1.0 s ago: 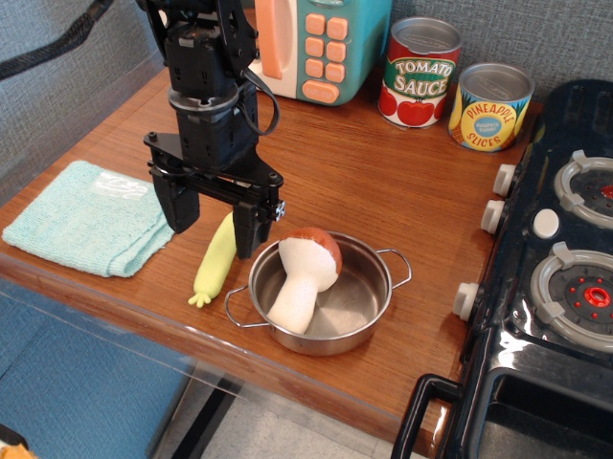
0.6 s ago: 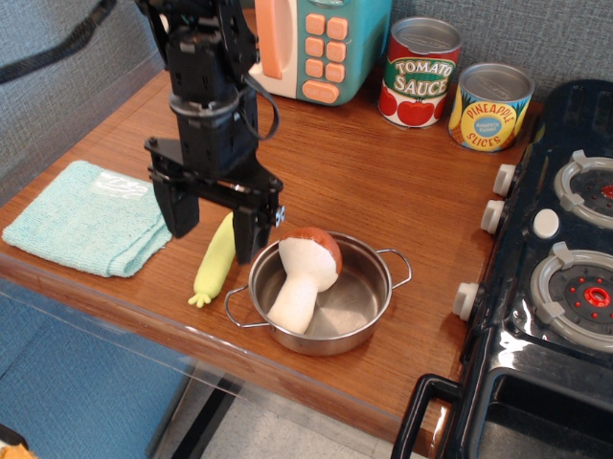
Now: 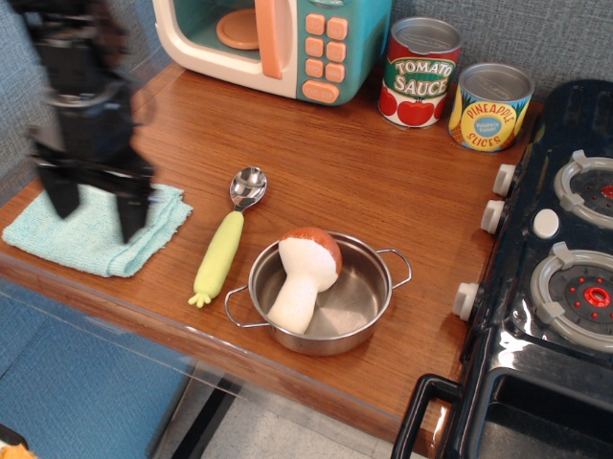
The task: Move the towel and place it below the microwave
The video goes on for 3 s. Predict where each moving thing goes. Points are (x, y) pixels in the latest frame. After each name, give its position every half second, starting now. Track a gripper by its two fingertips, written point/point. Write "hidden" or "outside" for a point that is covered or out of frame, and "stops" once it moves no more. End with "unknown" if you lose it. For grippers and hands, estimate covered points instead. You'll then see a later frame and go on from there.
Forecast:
light blue folded towel: (98, 219) (98, 219) (101, 212) (128, 157) (176, 124) (191, 117) (199, 113)
black robot gripper: (65, 214)/(130, 239) (39, 225)/(96, 249) (42, 225)/(94, 248) (73, 167)/(123, 185) (127, 130)/(173, 146) (143, 124)/(191, 138) (168, 45)/(220, 63)

